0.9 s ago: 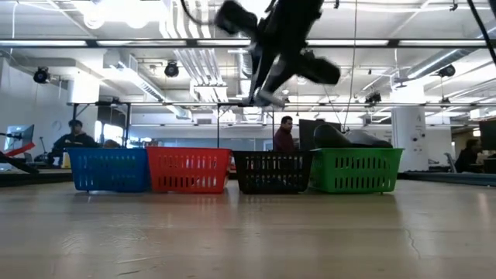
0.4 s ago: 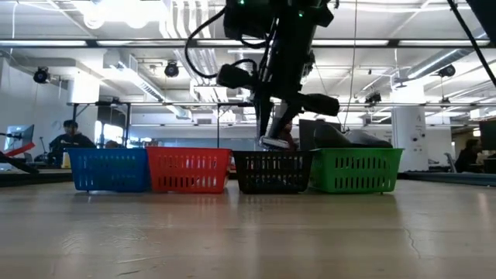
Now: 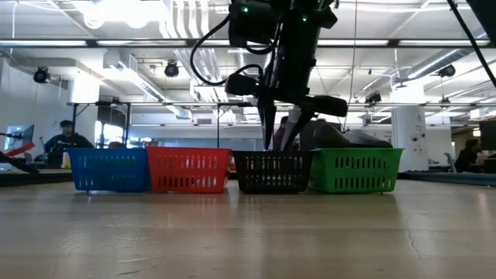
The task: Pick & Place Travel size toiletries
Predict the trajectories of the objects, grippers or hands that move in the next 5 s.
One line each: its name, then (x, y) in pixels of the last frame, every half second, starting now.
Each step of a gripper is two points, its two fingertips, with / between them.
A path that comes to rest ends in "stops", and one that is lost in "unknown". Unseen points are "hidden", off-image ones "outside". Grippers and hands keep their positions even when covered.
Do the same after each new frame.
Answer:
robot's left gripper: outside outside outside outside outside (150, 24)/outside (133, 61)/(129, 39) (132, 88)/(131, 69) stops
robot's right gripper: (266, 149)/(281, 151) (256, 74)/(275, 87) outside/(300, 5) outside outside (444, 1)/(433, 13) (436, 15)/(420, 32) (419, 36)/(403, 54) (421, 34)/(402, 57) (420, 35)/(402, 56) (418, 38)/(404, 54)

